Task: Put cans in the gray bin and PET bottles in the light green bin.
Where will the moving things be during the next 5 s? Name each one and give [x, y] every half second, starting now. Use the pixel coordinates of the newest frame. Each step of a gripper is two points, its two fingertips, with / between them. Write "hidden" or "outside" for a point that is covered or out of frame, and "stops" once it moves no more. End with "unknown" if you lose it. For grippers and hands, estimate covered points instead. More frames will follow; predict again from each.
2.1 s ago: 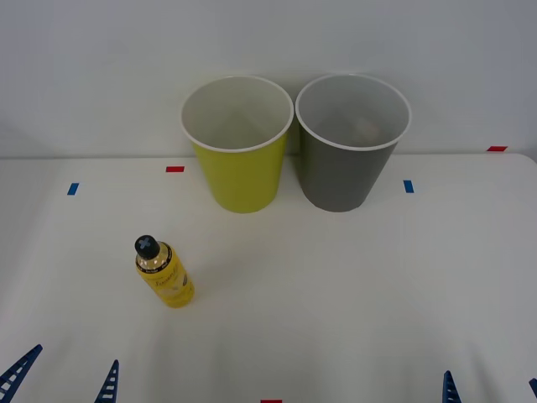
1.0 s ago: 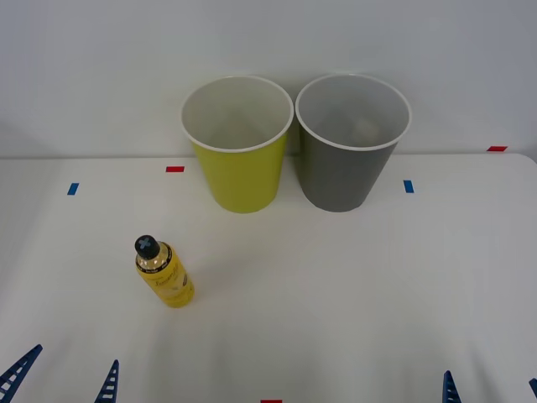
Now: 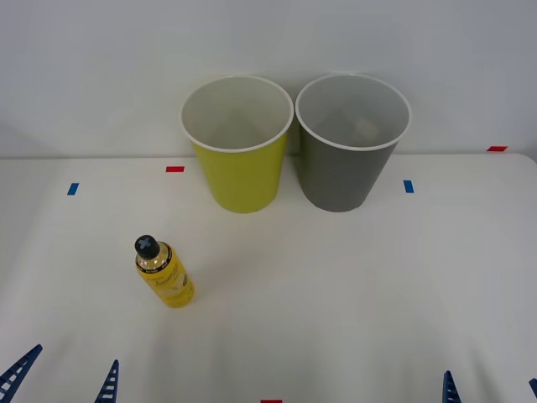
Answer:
robot's left gripper: [113, 364]/[42, 350] [113, 364]/[42, 350] [113, 364]/[42, 350] [117, 373]/[49, 355] [113, 365]/[48, 339] [143, 358]/[89, 322] [165, 329]/[116, 295] [175, 302]/[128, 271] [189, 282]/[142, 254] [195, 266]/[149, 239] [188, 260]/[162, 244]

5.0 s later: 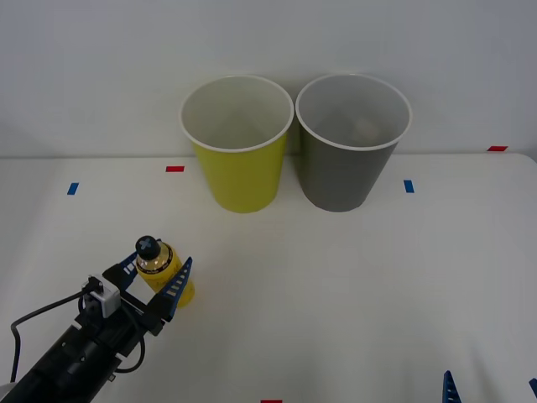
yellow PET bottle with black cap: [166, 273] [171, 267] [176, 262] [158, 232] [137, 198] [113, 150] [110, 87] [142, 44] [190, 26] [224, 21] [237, 32]
robot's left gripper: [188, 260]/[162, 244] [181, 259]/[172, 253] [192, 247]/[183, 242] [188, 218]/[178, 212] [167, 191]/[155, 184] [139, 140]/[127, 130] [137, 65]/[124, 56] [169, 25]/[156, 17] outside [249, 5]/[237, 0] [258, 12]/[245, 7]

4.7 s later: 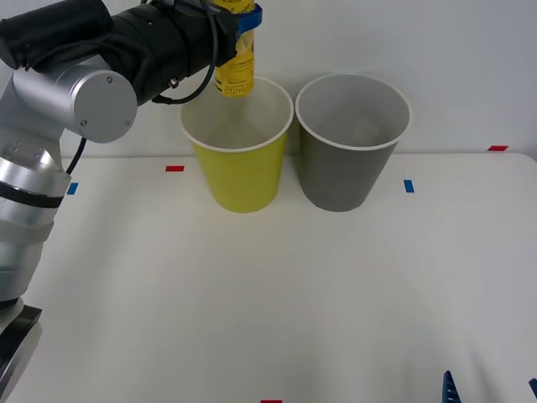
yellow PET bottle with black cap: [232, 24] [240, 39] [240, 86] [240, 134] [238, 157] [236, 157] [235, 159] [237, 159] stops
robot's left gripper: [253, 7]/[242, 2] [268, 16]/[237, 4] [258, 11]/outside [210, 69]/[156, 45] [168, 133]/[112, 111] [153, 159]/[91, 136] [139, 200]/[74, 179] [125, 253]/[59, 237] [113, 312]/[44, 300] [100, 342]/[27, 334] [91, 363]/[13, 354]

